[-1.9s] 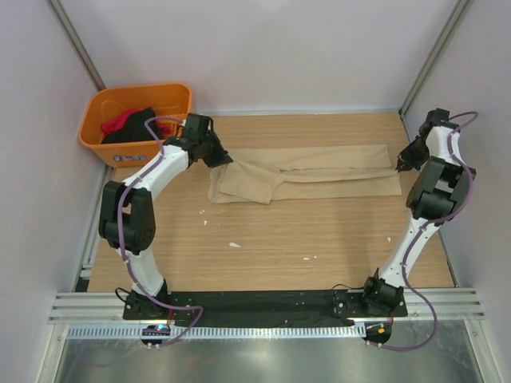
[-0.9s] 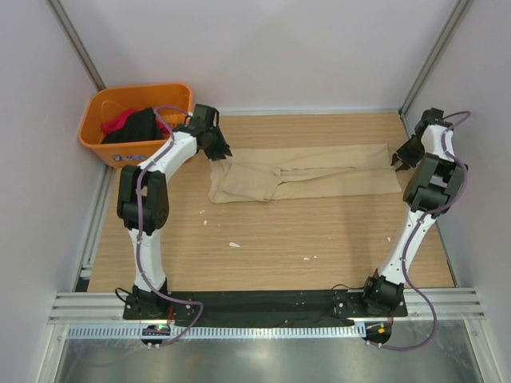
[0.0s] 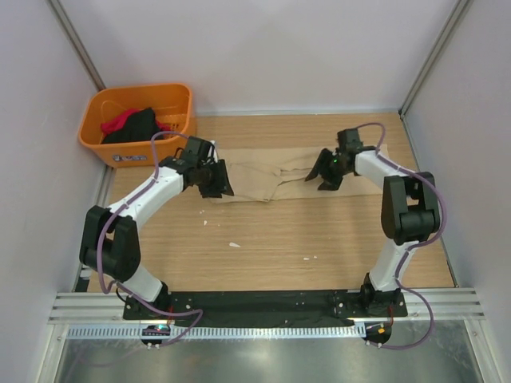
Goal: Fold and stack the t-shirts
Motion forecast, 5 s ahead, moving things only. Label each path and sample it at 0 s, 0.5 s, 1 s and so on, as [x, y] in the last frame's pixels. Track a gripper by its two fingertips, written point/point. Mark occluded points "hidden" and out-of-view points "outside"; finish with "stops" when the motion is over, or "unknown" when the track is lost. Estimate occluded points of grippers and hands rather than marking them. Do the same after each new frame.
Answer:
robot's left gripper: [223, 196]/[233, 193] [224, 196]/[234, 193] [223, 196]/[233, 193] [222, 195]/[231, 192] [224, 187]/[233, 184] [239, 181]/[250, 178] [237, 182]/[247, 179] [244, 182]/[255, 178] [248, 183]/[259, 179] [253, 178]/[263, 175] [270, 185]/[279, 188]
robot's right gripper: [307, 179]/[318, 187] [263, 186]/[274, 193] [265, 196]/[272, 201] [264, 190]/[265, 190] [268, 184]/[268, 184] [266, 186]/[268, 187] [277, 171]/[285, 180] [275, 172]/[282, 181] [275, 174]/[281, 184] [277, 170]/[281, 178] [277, 169]/[280, 176]

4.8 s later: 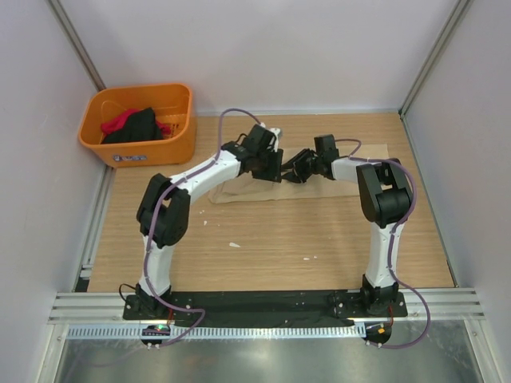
robot's left gripper: [271, 179]/[280, 180] [264, 186]/[271, 188] [270, 184]/[274, 185] [272, 187]/[272, 187] [276, 185]/[276, 185] [276, 184]/[276, 184] [276, 184]/[276, 184] [278, 187]/[279, 187] [269, 179]/[275, 180] [255, 168]/[258, 168] [257, 173]/[259, 172]

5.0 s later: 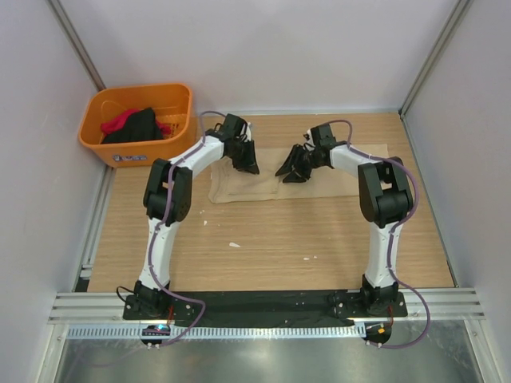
beige t-shirt: [302, 172] [302, 172] [303, 172] [303, 172] [303, 172] [302, 173] [301, 180] [297, 202] [295, 200] [294, 200] [281, 201]
robot's left gripper: [257, 173]/[259, 172] [256, 174]/[258, 173] [253, 172]/[258, 171] [245, 173]/[250, 172] [239, 178]/[249, 175] [250, 183]/[260, 180] [248, 175]/[258, 175] [242, 156]/[251, 159] [242, 147]/[256, 147] [258, 153]/[270, 151] [268, 149]/[279, 147]
robot's right gripper: [276, 175]/[283, 181] [282, 181]/[282, 181] [285, 182]/[291, 185] [271, 178]/[277, 181] [283, 166]/[299, 173] [336, 166]/[357, 172] [332, 199]/[353, 207] [279, 234]/[302, 242] [299, 208]/[324, 209] [298, 219]/[322, 217] [275, 230]/[299, 232]

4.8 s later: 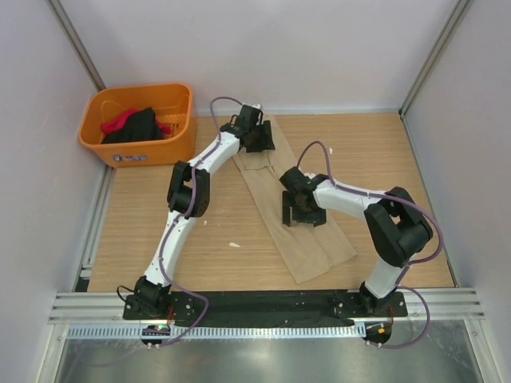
beige t-shirt: [291, 201] [270, 200] [270, 200] [270, 200] [270, 200] [270, 200] [270, 200] [270, 193] [270, 174] [271, 167] [270, 167]
robot's left gripper: [263, 151]/[275, 149] [271, 147]/[283, 146] [252, 135]/[265, 132] [222, 252]/[233, 248] [227, 268]/[238, 263] [230, 272]/[238, 268] [234, 271]/[238, 269] [239, 261]/[239, 261] [247, 192]/[247, 192] [248, 171]/[248, 171] [245, 173]/[245, 173]
robot's right gripper: [289, 225]/[313, 225] [256, 229]/[280, 234] [266, 217]/[290, 222] [297, 261]/[309, 266] [295, 265]/[306, 270] [293, 266]/[304, 272] [293, 268]/[303, 273] [298, 260]/[298, 260] [294, 194]/[294, 194] [297, 175]/[297, 175] [294, 174]/[294, 174]

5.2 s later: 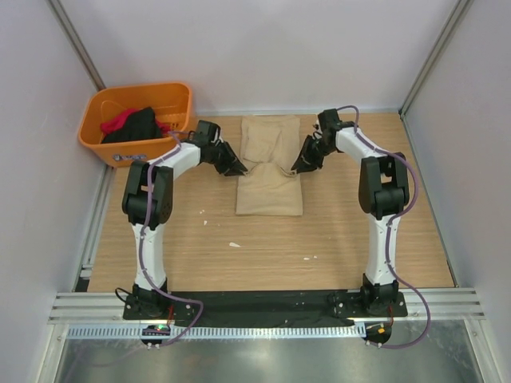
robot's left gripper: [243, 173]/[246, 170] [237, 172]/[243, 169] [251, 194]/[252, 194] [244, 212]/[245, 212] [242, 214]/[242, 214] [242, 209]/[244, 208] [251, 171]/[252, 171] [248, 169]/[249, 168] [231, 166]/[238, 163] [229, 222]/[236, 213] [232, 220]/[235, 210]
robot's right gripper: [293, 169]/[297, 172] [304, 166]/[316, 171] [279, 183]/[280, 184] [267, 207]/[267, 207] [288, 221]/[289, 221] [293, 208]/[294, 208] [281, 172]/[283, 174] [295, 170]/[297, 172] [307, 170]/[319, 179] [295, 219]/[307, 231] [297, 212]/[304, 224]

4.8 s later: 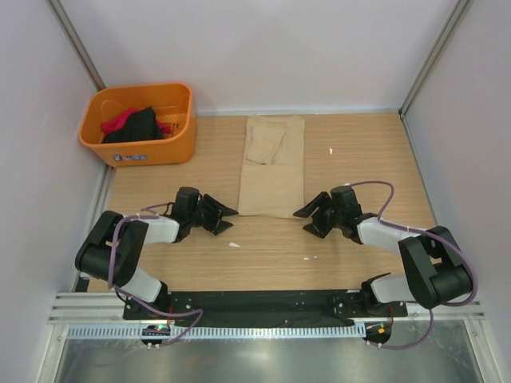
beige t-shirt: [272, 168] [272, 168] [272, 168] [272, 168] [273, 168] [274, 170] [271, 175] [270, 183] [263, 194] [264, 202] [263, 208]
robot's left gripper: [231, 223]/[236, 212] [236, 217]/[238, 208] [239, 214]/[240, 206] [240, 212]/[240, 208] [240, 210]/[240, 210] [240, 212]/[240, 212] [238, 220]/[238, 220] [244, 232]/[244, 232] [238, 248]/[238, 248] [236, 254]/[236, 254] [230, 261]/[230, 261]
robot's right gripper: [295, 214]/[304, 227] [299, 210]/[304, 220] [299, 209]/[303, 219] [299, 209]/[302, 217] [300, 215]/[300, 215] [300, 218]/[300, 218] [299, 223]/[299, 223] [300, 228]/[300, 228] [302, 242]/[302, 242] [301, 250]/[301, 250] [297, 264]/[297, 264]

